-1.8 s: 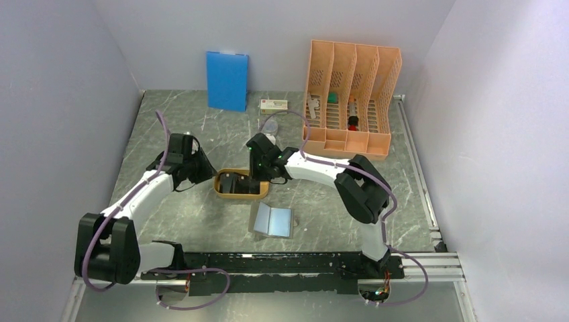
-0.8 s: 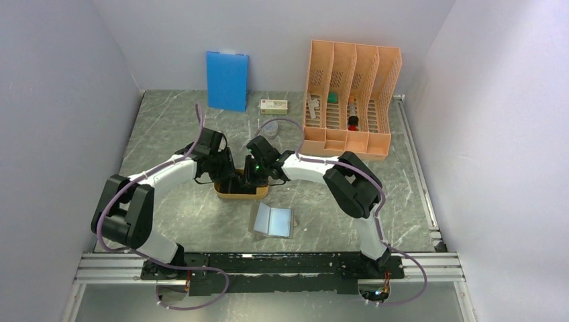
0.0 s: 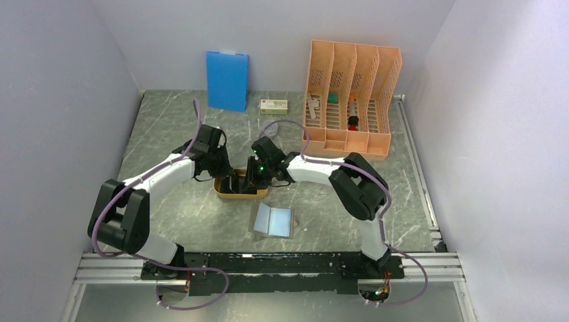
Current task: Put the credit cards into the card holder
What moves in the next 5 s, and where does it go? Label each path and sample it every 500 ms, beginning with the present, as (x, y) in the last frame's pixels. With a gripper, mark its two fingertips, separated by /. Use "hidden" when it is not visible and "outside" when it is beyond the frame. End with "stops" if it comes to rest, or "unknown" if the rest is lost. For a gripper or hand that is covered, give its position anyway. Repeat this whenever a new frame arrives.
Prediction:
black credit card: (234, 181) (231, 176) (234, 176) (238, 178) (242, 180) (245, 181) (248, 181) (254, 179) stops
black credit card: (234, 181) (231, 176) (234, 176) (238, 178) (242, 180) (245, 181) (248, 181) (254, 179) stops
robot's left gripper: (232, 173)/(232, 173) (225, 165)/(225, 165) (236, 172)/(236, 172) (235, 171)/(235, 171) (237, 168)/(237, 168) (240, 170)/(242, 167) (241, 169)/(243, 168) (242, 171)/(242, 170) (242, 175)/(242, 175) (243, 177)/(242, 178) (246, 182)/(246, 182)
robot's right gripper: (243, 187)/(248, 188) (244, 182)/(256, 184) (240, 182)/(248, 184) (242, 182)/(250, 185) (242, 186)/(248, 188) (246, 190)/(246, 190) (253, 193)/(253, 193) (255, 192)/(255, 192) stops

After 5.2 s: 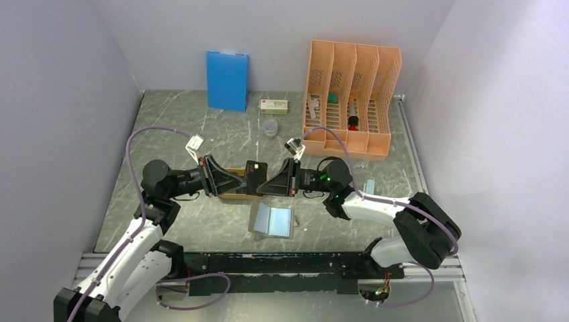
black credit card: (256, 178) (257, 177) (258, 177) (258, 177) (258, 177) (258, 174) (259, 170) (256, 165) stops
black credit card: (256, 178) (257, 177) (258, 177) (258, 177) (258, 177) (258, 174) (259, 170) (256, 165) stops
robot's left gripper: (246, 183)/(246, 183) (245, 182)/(245, 184) (245, 183)/(245, 184) (248, 183)/(248, 184) (248, 185)/(248, 185) (250, 181)/(250, 181) (249, 177)/(249, 177) (246, 171)/(246, 171) (245, 172)/(245, 171) (239, 160)/(240, 159) (242, 157)/(243, 158)
robot's right gripper: (257, 189)/(257, 189) (258, 188)/(258, 188) (259, 189)/(259, 189) (258, 189)/(258, 189) (258, 189)/(258, 189) (259, 188)/(258, 189) (261, 182)/(261, 182) (259, 175)/(259, 175) stops

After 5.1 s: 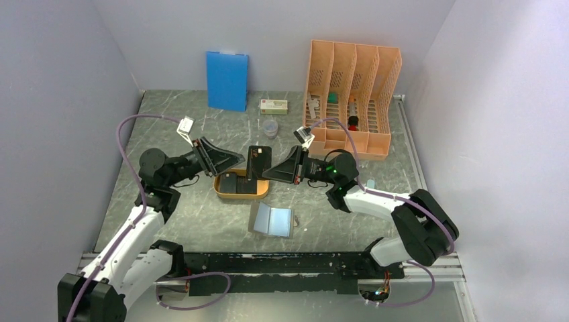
black credit card: (259, 163) (259, 164) (259, 164) (259, 164) (259, 164) (256, 164) (250, 166) (245, 167) (231, 167) (214, 156) (210, 157)
black credit card: (259, 163) (259, 164) (259, 164) (259, 164) (259, 164) (257, 164) (253, 165) (250, 166) (248, 171) stops
robot's left gripper: (243, 157)/(244, 159) (247, 162)/(249, 164) (246, 162)/(247, 163) (245, 162)/(246, 163) (245, 162)/(246, 163) (249, 164)/(250, 165) (251, 168)/(251, 168) (244, 165)/(244, 165) (229, 168)/(229, 168) (214, 159)/(214, 159) (205, 159)/(205, 159)
robot's right gripper: (262, 173)/(262, 173) (262, 174)/(262, 174) (262, 174)/(262, 174) (263, 174)/(263, 174) (263, 174)/(263, 174) (262, 176)/(262, 176) (260, 177)/(260, 177) (255, 174)/(255, 174) (251, 181)/(251, 181) (252, 180)/(252, 180) (235, 188)/(236, 188)

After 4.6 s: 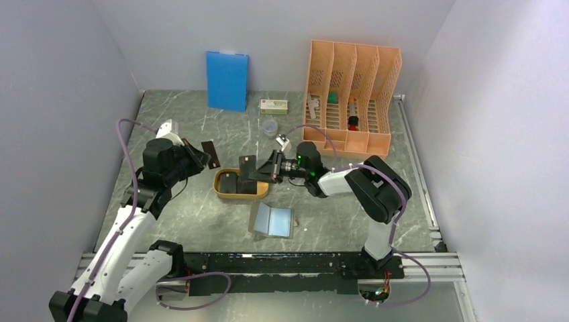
black credit card: (211, 154) (209, 157) (208, 161) (212, 164) (234, 175) (255, 185) (261, 185) (264, 186) (283, 204) (282, 216) (274, 221)
black credit card: (248, 168) (247, 173) (246, 179) (249, 185) hidden hidden hidden (250, 185) stops
robot's left gripper: (209, 156)/(209, 156) (205, 160)/(205, 160) (207, 162)/(207, 162) (207, 163)/(207, 163) (217, 164)/(217, 164) (252, 187)/(252, 187) (257, 186)/(257, 186) (257, 185)/(258, 186) (250, 205)/(258, 207) (256, 227)/(256, 227) (249, 228)/(249, 228)
robot's right gripper: (249, 177)/(249, 177) (234, 190)/(234, 190) (231, 190)/(232, 190) (226, 184)/(239, 192) (243, 177)/(260, 181) (268, 188)/(276, 187) (267, 187)/(269, 187) (268, 189)/(268, 189) (292, 208)/(292, 208) (286, 219)/(286, 219) (278, 222)/(278, 222)

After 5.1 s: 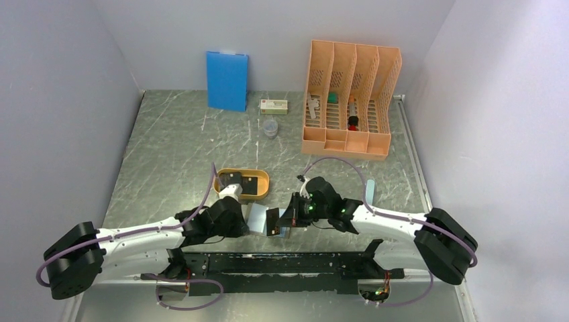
robot's left gripper: (248, 228)/(248, 228) (247, 229)/(247, 229) (247, 229)/(247, 229) (246, 229)/(246, 229) (239, 227)/(239, 227) (235, 226)/(235, 226) (239, 225)/(239, 225) (241, 227)/(241, 227) stops

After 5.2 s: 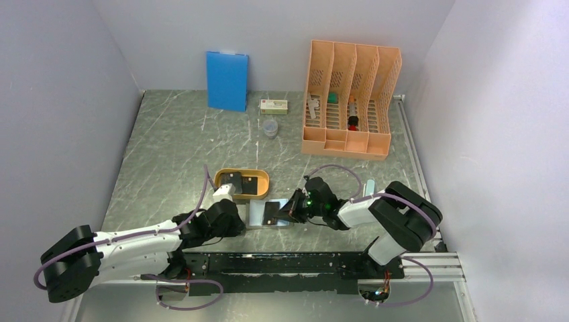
robot's left gripper: (245, 226)/(245, 226) (246, 226)/(246, 226) (247, 226)/(247, 226) (249, 226)/(249, 226) (249, 226)/(249, 226) (250, 225)/(250, 225) (250, 225)/(250, 225) (237, 223)/(239, 223) (214, 178)/(221, 175) (211, 188)/(216, 186) (212, 190)/(217, 188)
robot's right gripper: (276, 215)/(276, 215) (275, 215)/(275, 215) (272, 217)/(272, 217) (268, 216)/(268, 216) (266, 213)/(274, 215) (259, 217)/(268, 216) (257, 219)/(271, 216) (264, 205)/(281, 202) (234, 180)/(249, 179) (235, 180)/(248, 181) (236, 185)/(241, 185)

